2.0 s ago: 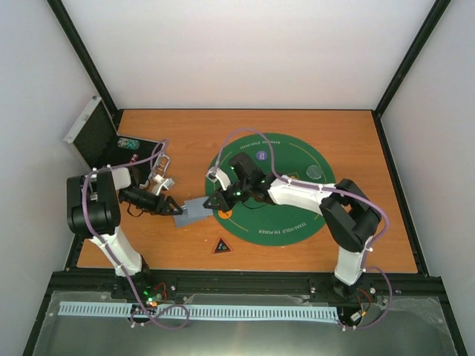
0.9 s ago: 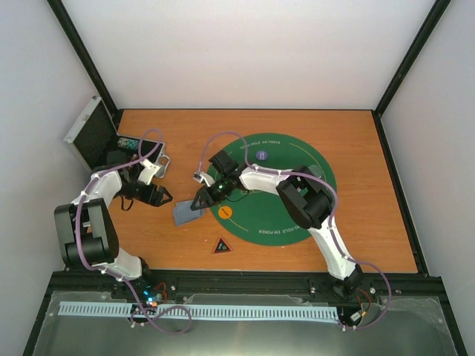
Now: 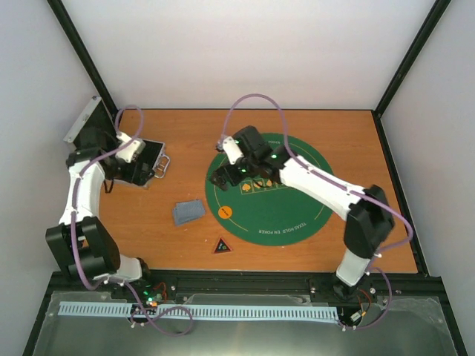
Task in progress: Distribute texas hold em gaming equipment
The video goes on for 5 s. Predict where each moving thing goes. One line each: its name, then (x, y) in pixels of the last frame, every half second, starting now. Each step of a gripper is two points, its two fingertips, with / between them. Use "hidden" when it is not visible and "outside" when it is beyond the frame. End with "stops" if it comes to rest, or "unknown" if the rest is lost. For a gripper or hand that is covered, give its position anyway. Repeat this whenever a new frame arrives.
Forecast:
purple and white poker chip stack: hidden hidden hidden hidden hidden hidden hidden hidden (207, 159) (215, 166) (217, 168)
robot's left gripper: (132, 166)/(153, 174) (112, 169)/(124, 172) (109, 169)/(119, 172) (113, 169)/(124, 173) (116, 170)/(125, 174) (111, 173)/(121, 177) (115, 173)/(120, 175) (141, 152)/(147, 154) (209, 159)/(212, 161) (225, 172)/(227, 173) (226, 172)/(228, 172)
robot's right gripper: (211, 181)/(231, 165) (243, 185)/(264, 173) (242, 187)/(261, 175) (241, 187)/(260, 175) (241, 187)/(260, 176) (240, 188)/(259, 177) (241, 189)/(259, 177) (241, 181)/(259, 168) (235, 196)/(249, 170) (221, 179)/(227, 155) (220, 177)/(222, 162)

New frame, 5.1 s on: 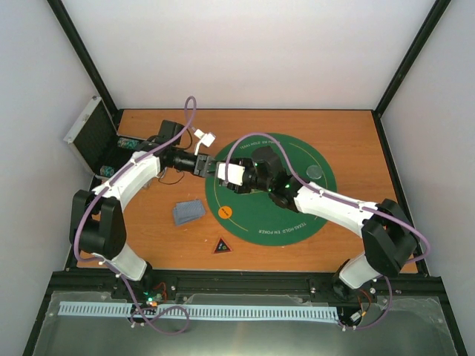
purple and white poker chip stack: (217, 168) (217, 168) (217, 169) (217, 170) (217, 170) hidden hidden hidden (235, 220) stops
robot's left gripper: (226, 171)/(228, 172) (226, 171)/(228, 172) (226, 172)/(228, 173) (226, 173)/(228, 174) (225, 173)/(229, 174) (220, 171)/(228, 175) (212, 165)/(225, 172) (208, 163)/(221, 169) stops
robot's right gripper: (220, 176)/(222, 162) (220, 175)/(223, 163) (221, 176)/(223, 164) (222, 177)/(224, 164) (223, 179)/(226, 166) (232, 191)/(235, 179) (241, 211)/(244, 200) (237, 229)/(240, 219) (236, 230)/(240, 220) (234, 228)/(237, 218) (233, 227)/(237, 217)

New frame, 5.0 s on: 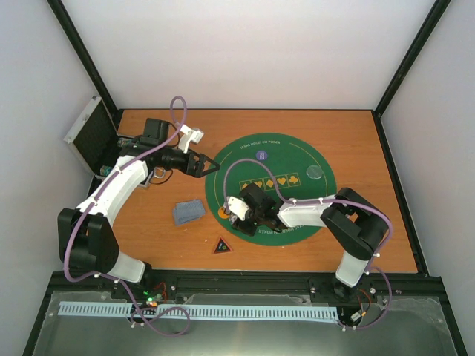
robot's left gripper: (205, 160)/(219, 167) (204, 160)/(218, 167) (201, 158)/(216, 166) (137, 153)/(162, 160) (105, 161)/(125, 164) (124, 129)/(139, 132) (127, 134)/(140, 137) (128, 138)/(141, 141) (124, 137)/(137, 140) (127, 139)/(139, 142) (129, 141)/(139, 144)
robot's right gripper: (233, 227)/(237, 217) (232, 228)/(237, 216) (230, 234)/(240, 211) (233, 203)/(246, 177) (234, 198)/(247, 173) (230, 186)/(246, 163) (229, 184)/(246, 162) (230, 186)/(247, 164) stops

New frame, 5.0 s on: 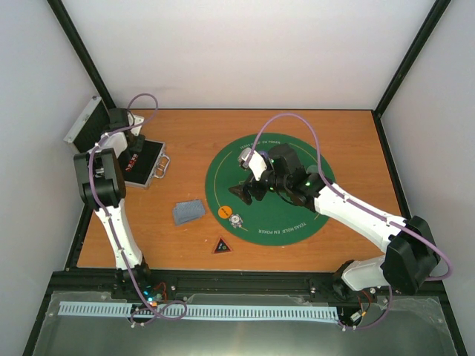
robot's left gripper: (129, 141)/(140, 144) (133, 143)/(142, 145) (129, 140)/(140, 143) (132, 141)/(142, 144) (130, 146)/(142, 149) (133, 152)/(144, 155) (135, 147)/(146, 150) (132, 135)/(145, 139) (133, 140)/(146, 143) (131, 143)/(142, 146) (133, 142)/(141, 144)

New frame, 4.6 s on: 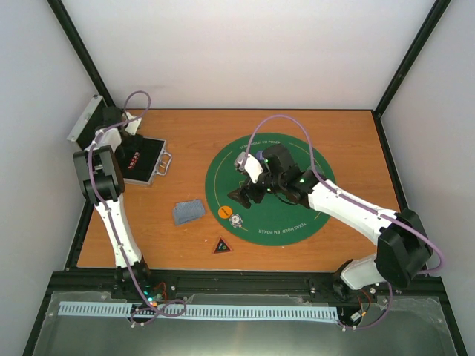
teal poker chip stack: hidden hidden hidden (180, 148) (208, 175) (201, 175) stops
robot's left gripper: (132, 142)/(142, 145) (133, 142)/(141, 144) (133, 128)/(142, 130) (198, 151)/(203, 154) (210, 174)/(213, 172) stops
robot's right gripper: (229, 195)/(243, 173) (229, 196)/(243, 174) (233, 189)/(248, 166) (233, 187)/(247, 157) (215, 189)/(222, 159) (199, 184)/(201, 164) (203, 181)/(204, 168) (204, 180)/(206, 164) (204, 179)/(206, 167) stops

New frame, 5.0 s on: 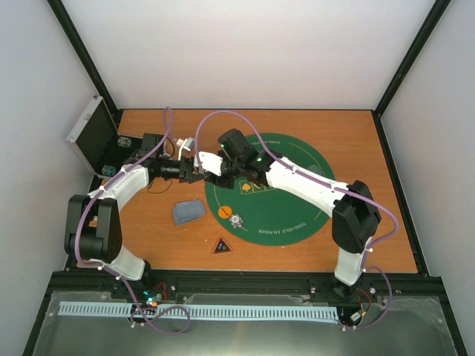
robot's left gripper: (212, 174)/(214, 171) (212, 176)/(214, 171) (211, 175)/(214, 172) (204, 172)/(208, 168) (202, 171)/(208, 167) (202, 171)/(207, 167) (202, 170)/(207, 167) (201, 169)/(207, 167) (201, 170)/(207, 168) (195, 165)/(205, 166) (194, 165)/(205, 167)
robot's right gripper: (206, 180)/(207, 168) (207, 180)/(208, 168) (222, 185)/(225, 174) (243, 199)/(248, 189) (250, 226)/(256, 217) (247, 221)/(253, 212) (256, 211)/(263, 203) (265, 198)/(272, 191) (267, 196)/(275, 190) (268, 201)/(276, 195) (258, 211)/(265, 204)

